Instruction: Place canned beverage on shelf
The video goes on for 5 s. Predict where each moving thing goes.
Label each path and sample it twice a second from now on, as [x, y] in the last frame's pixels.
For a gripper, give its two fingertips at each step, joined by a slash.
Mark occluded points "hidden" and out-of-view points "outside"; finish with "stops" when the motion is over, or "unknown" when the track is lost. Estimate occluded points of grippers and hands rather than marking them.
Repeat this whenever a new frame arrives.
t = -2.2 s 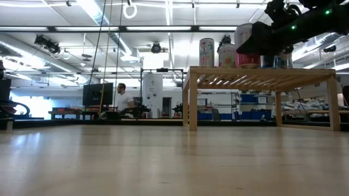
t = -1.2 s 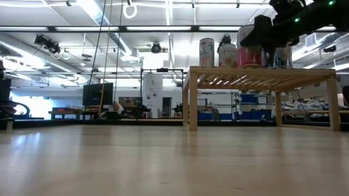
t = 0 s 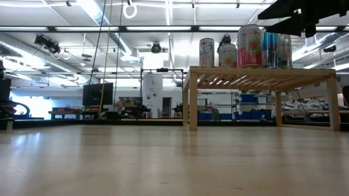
pink and white Spindrift can: [250, 46] [250, 46] [250, 46] [250, 46] [249, 47] [246, 49] [243, 51] stops
robot's right gripper: [258, 18]/[267, 30] [259, 29]/[264, 34] [261, 36]/[261, 36] [261, 39]/[261, 39] [256, 43]/[256, 43] [250, 48]/[251, 48] [248, 51]/[248, 51] [250, 36]/[250, 36] [254, 13]/[255, 16] [261, 6]/[260, 13] [261, 5]/[261, 12]

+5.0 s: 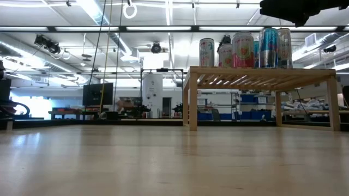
robot's right gripper: [261, 5]/[261, 12] [261, 6]/[261, 14] [261, 8]/[261, 15] [261, 8]/[261, 16] [261, 7]/[261, 16] [261, 7]/[261, 17] [260, 11]/[260, 21] [258, 13]/[258, 23] stops

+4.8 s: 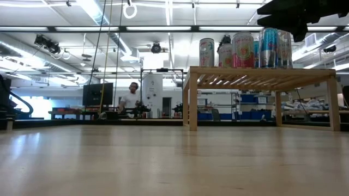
white Celsius Peach Vibe can: hidden hidden hidden hidden hidden hidden [28, 11] [99, 14] [142, 14] [166, 13] [168, 12]
robot's right gripper: [258, 13]/[258, 23] [258, 13]/[258, 23] [258, 12]/[258, 22] [258, 12]/[258, 23] [258, 12]/[258, 22] outside/[260, 7] outside outside outside outside outside

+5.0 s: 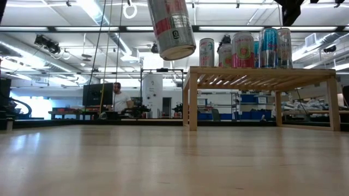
white Celsius Peach Vibe can: [168, 12] [167, 13] [186, 4] [204, 0] [215, 0] [208, 0] [211, 0] [213, 0] [213, 0] [213, 0] [194, 0]
robot's right gripper: outside outside outside outside outside outside/[202, 1] outside outside outside outside outside/[198, 2]

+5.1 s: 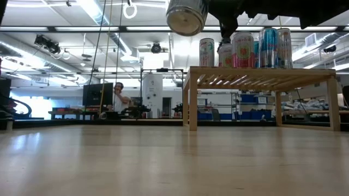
white Celsius Peach Vibe can: [190, 0] [189, 0] [188, 0] [186, 0] [178, 0] [172, 0] [168, 0] [164, 0] [160, 0] [159, 2] [157, 14]

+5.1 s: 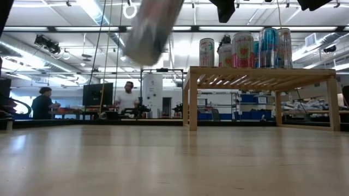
white Celsius Peach Vibe can: [156, 16] [102, 120] stops
robot's right gripper: outside outside outside outside outside outside/[149, 13] [116, 0]/[118, 34] [100, 63]/[110, 82] [106, 85]/[116, 97] [114, 93]/[122, 106] [127, 109]/[135, 117]

